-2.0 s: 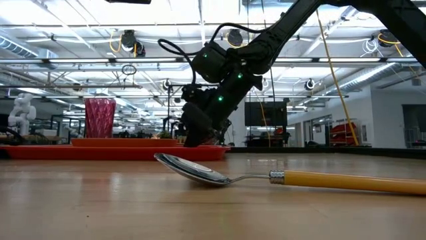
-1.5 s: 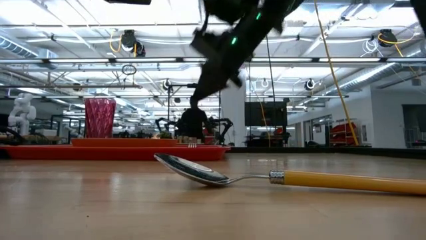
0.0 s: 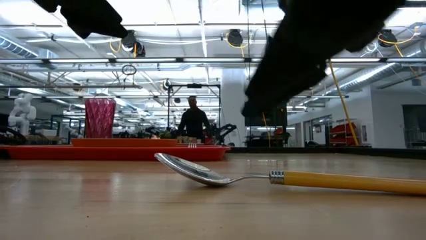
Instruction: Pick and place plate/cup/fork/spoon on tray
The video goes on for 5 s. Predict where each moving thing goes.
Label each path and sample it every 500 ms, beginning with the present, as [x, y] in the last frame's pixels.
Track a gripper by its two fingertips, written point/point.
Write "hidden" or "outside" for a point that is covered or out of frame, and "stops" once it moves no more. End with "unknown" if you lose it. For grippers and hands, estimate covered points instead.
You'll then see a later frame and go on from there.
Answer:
metal spoon with yellow handle: [293, 177] [293, 177] [292, 177] [290, 176] [271, 162] [232, 139] [199, 111] [198, 101] [205, 106] [200, 116] [197, 123]
robot's left gripper: [125, 37]/[118, 26] [127, 32]/[119, 20] [127, 32]/[119, 20] [127, 32]/[120, 20] [127, 32]/[119, 20] [128, 32]/[119, 21] [126, 9]/[119, 0] [132, 6]/outside [144, 14]/[143, 11] [143, 14]/[143, 10] [138, 16]/[137, 10]
robot's right gripper: [220, 83]/[226, 103] [260, 152]/[260, 153] [253, 155]/[252, 157] [242, 176]/[243, 176] [228, 150]/[229, 150] [193, 122]/[195, 124] [176, 100]/[178, 102] [188, 94]/[190, 95] [208, 99]/[210, 100] [203, 110]/[205, 111] [194, 114]/[196, 115]

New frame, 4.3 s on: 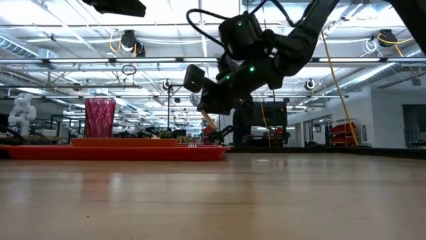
metal spoon with yellow handle: [203, 112] [196, 122] [199, 124] [204, 131] [208, 140] [208, 146] stops
robot's right gripper: [202, 106]/[204, 108] [195, 115]/[198, 116] [191, 110]/[193, 111] [202, 124]/[204, 125] [206, 137]/[208, 138] [208, 140]/[210, 140] [207, 140]/[211, 142] [190, 137]/[194, 139] [207, 120]/[208, 120] [211, 146]/[211, 146] [206, 150]/[206, 150]

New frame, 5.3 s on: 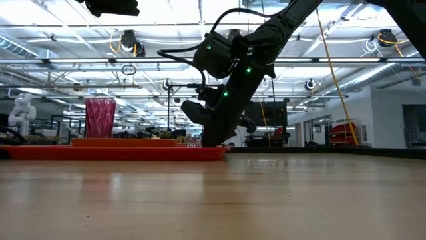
robot's left gripper: [138, 13]/[136, 7] [138, 14]/[136, 8] [137, 13]/[135, 6] [135, 13]/[130, 4] [129, 39]/[121, 33] [130, 45]/[125, 40] [134, 51]/[130, 46] [137, 43]/[135, 39] stops
robot's right gripper: [205, 150]/[205, 150] [194, 130]/[194, 130] [192, 46]/[192, 46] [254, 23]/[254, 23] [309, 39]/[309, 39] [321, 38]/[321, 38] [304, 55]/[304, 55] [313, 53]/[313, 53] [322, 59]/[322, 59] [334, 50]/[334, 50] [342, 47]/[342, 47]

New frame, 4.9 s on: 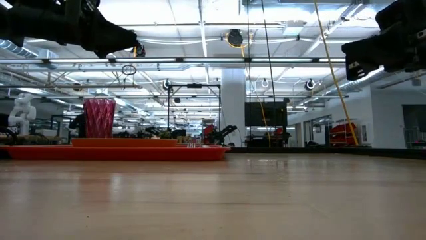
robot's left gripper: [138, 41]/[136, 36] [138, 37]/[135, 31] [131, 42]/[131, 42] [120, 72]/[120, 72] [111, 67]/[111, 67] [96, 49]/[96, 49] [89, 49]/[88, 49] [91, 51]/[90, 50] stops
robot's right gripper: [340, 48]/[340, 48] [334, 54]/[334, 54] stops

